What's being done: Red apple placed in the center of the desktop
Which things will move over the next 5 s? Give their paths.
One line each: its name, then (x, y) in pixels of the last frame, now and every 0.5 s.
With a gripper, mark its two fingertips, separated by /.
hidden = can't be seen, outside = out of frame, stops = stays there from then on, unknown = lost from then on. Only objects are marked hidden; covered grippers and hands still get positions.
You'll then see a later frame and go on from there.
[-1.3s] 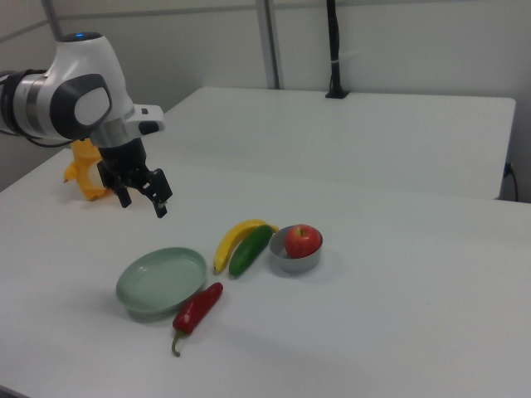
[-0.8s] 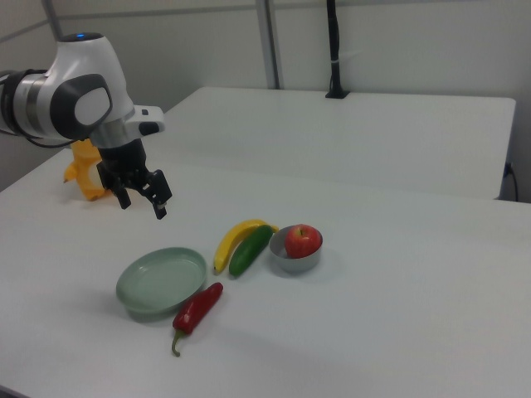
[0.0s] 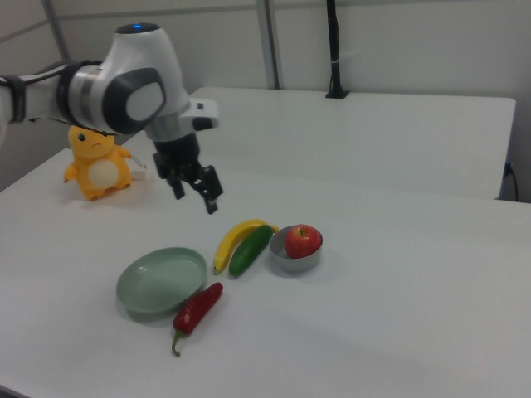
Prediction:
red apple: (303, 242) (303, 242) (303, 242) (303, 242) (303, 242) (304, 242) (305, 240) (306, 238) (278, 225) (238, 208) (207, 203)
black robot gripper: (180, 197)/(212, 211) (211, 205)/(245, 217) (243, 214)/(278, 222) (274, 222)/(310, 228) (279, 227)/(316, 233) (283, 232)/(319, 238) (286, 232)/(319, 237) (289, 229)/(317, 234) (262, 216)/(289, 221) (222, 200)/(249, 205) (192, 195)/(218, 199)

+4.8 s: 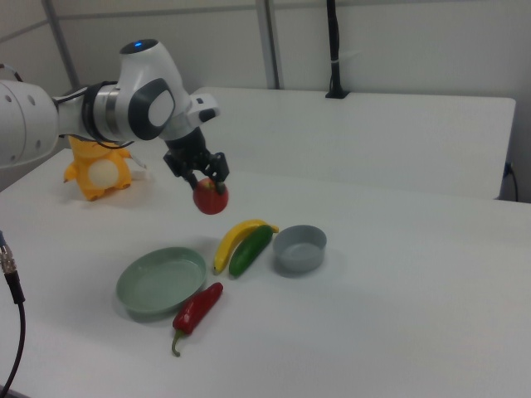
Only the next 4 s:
red apple: (211, 197) (199, 215) (192, 227) (188, 234) stops
black robot gripper: (195, 188)/(222, 193) (185, 208)/(211, 212) (178, 220)/(204, 224) (173, 224)/(199, 229) (164, 206)/(193, 211) (156, 188)/(187, 194) (151, 179)/(183, 187) (148, 176)/(181, 187) (146, 174)/(179, 187)

